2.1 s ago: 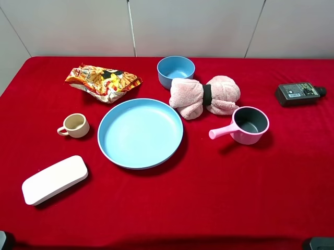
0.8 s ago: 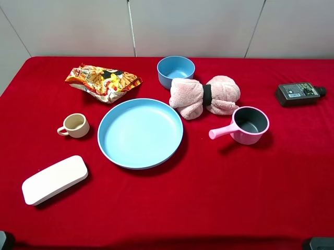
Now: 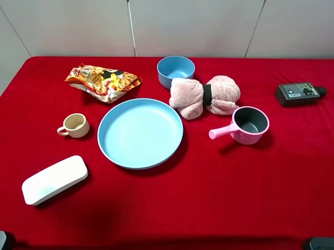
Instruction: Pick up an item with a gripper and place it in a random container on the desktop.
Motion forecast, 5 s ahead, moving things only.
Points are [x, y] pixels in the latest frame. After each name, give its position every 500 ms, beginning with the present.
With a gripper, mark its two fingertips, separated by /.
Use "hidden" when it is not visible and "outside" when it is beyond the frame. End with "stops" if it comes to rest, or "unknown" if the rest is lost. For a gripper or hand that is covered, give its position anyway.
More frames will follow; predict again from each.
small beige cup: [75, 126] [75, 126] [75, 126] [75, 126] [75, 126] [75, 126] [75, 126] [75, 127] [74, 125] [70, 117] [72, 99]
black robot gripper: outside [24, 131]/[22, 127] [50, 132]/[47, 127] [68, 132]/[65, 124] [76, 138]/[71, 124] [78, 143]/[72, 124] [79, 143]/[73, 123] [78, 137]/[74, 125] [78, 136]/[73, 124] [74, 129]/[69, 115] [77, 111]/[71, 97]

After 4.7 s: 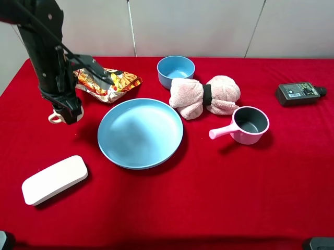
small beige cup: [67, 111] [74, 93] [86, 71] [129, 48] [148, 52] [164, 56] [174, 59] [178, 63] [180, 67] [182, 71] [182, 71]
black robot gripper: [72, 123]/[66, 109] [80, 104]/[73, 90] [92, 81]/[85, 69] [136, 58]/[127, 46] [154, 62]/[145, 50] [169, 64]/[162, 54] [180, 66]/[172, 57] [184, 68]/[174, 58] [188, 70]/[173, 57] [191, 72]/[171, 56] [183, 67]/[158, 49]

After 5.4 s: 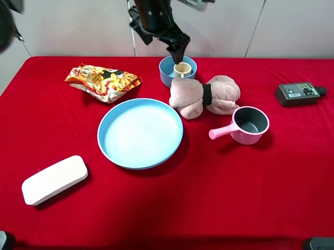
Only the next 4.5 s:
black robot gripper: [177, 64]/[148, 44] [171, 29]/[143, 10] [132, 20]/[106, 0] [91, 21]/[68, 0] outside outside outside outside outside outside

